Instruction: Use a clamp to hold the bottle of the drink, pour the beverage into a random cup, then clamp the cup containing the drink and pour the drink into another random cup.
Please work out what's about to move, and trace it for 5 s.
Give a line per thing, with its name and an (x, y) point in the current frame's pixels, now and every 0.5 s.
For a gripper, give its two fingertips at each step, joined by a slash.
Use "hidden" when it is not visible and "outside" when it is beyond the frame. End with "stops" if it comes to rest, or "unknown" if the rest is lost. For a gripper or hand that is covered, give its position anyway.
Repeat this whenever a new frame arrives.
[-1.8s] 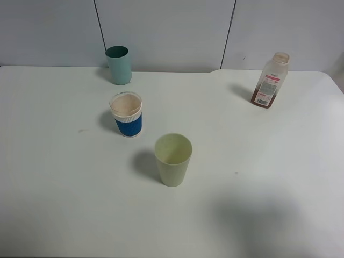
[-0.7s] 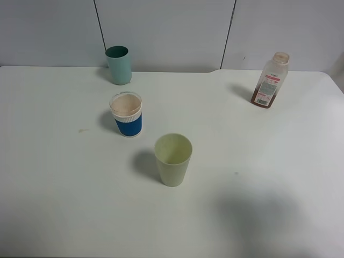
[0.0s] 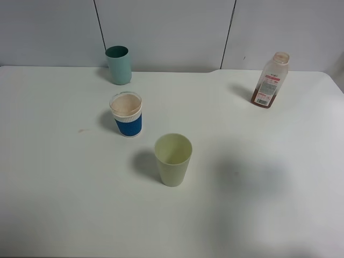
black robot gripper: outside outside outside (321, 119)/(326, 107) (319, 124)/(324, 116) outside outside outside (308, 93)/(324, 82) (287, 97)/(317, 78) (274, 97)/(300, 78)

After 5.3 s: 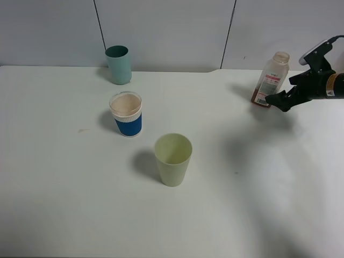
clear plastic drink bottle: (270, 81) (265, 78) (260, 76) (256, 68) (245, 56) (230, 51) (214, 46) (199, 43) (187, 46) (176, 49) (169, 52)
black robot gripper: (266, 99)/(290, 80) (254, 95)/(272, 81) (250, 91)/(262, 80) (246, 84)/(258, 73) (235, 73)/(248, 63) (221, 69)/(233, 60) (206, 65)/(218, 56) (193, 63)/(205, 54) (183, 66)/(195, 56) (175, 68)/(186, 58) (169, 70)/(180, 59)

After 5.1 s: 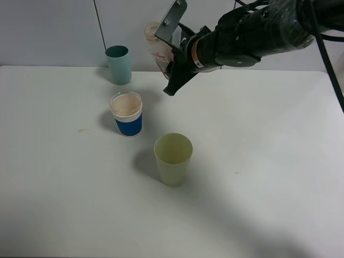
clear plastic drink bottle: (167, 52) (166, 58) (166, 63) (166, 68) (165, 73) (166, 74) (168, 73) (162, 72) (156, 72) (156, 75) (156, 76)
black robot gripper: (168, 70)/(178, 59) (169, 75)/(178, 61) (169, 79)/(177, 61) (171, 83)/(176, 63) (172, 87)/(175, 64) (174, 88)/(175, 64) (175, 87)/(175, 63) (169, 86)/(169, 61) (163, 86)/(162, 61) (164, 87)/(160, 62) (164, 87)/(159, 63)

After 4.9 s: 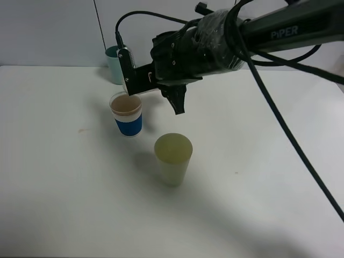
clear plastic drink bottle: (156, 76) (156, 76) (154, 70) (153, 70) (151, 69) (151, 68) stops
black robot gripper: (164, 88)/(159, 63) (164, 87)/(159, 63) (162, 82)/(156, 58) (162, 81)/(154, 57) (160, 80)/(152, 57) (161, 78)/(151, 56) (161, 77)/(150, 55) (161, 77)/(149, 55) (161, 78)/(148, 57) stops

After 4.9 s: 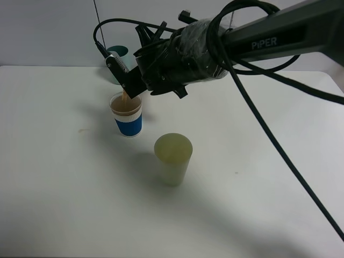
clear plastic drink bottle: (149, 68) (148, 67) (148, 66) (147, 64) (147, 62) (146, 61) (145, 59) stops
black robot gripper: (161, 76)/(147, 56) (160, 75)/(145, 56) (161, 74)/(146, 55) (161, 71)/(144, 54) (160, 69)/(142, 52) (159, 66)/(141, 51) (159, 64)/(139, 50) (158, 63)/(138, 51) (157, 62)/(136, 51) stops

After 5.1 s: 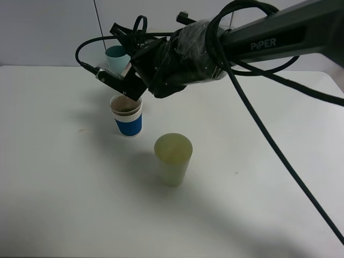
clear plastic drink bottle: (142, 60) (141, 60) (142, 58) (144, 57) (153, 46) (170, 32) (181, 40) (190, 53) (203, 64) (209, 58) (213, 54)
black robot gripper: (156, 61)/(134, 53) (156, 60)/(133, 53) (156, 61)/(136, 50) (157, 61)/(138, 48) (162, 55)/(155, 38) (171, 47)/(182, 29) (179, 53)/(192, 41) (186, 63)/(201, 56) (200, 73)/(214, 65) (203, 71)/(217, 62) (206, 69)/(220, 60)

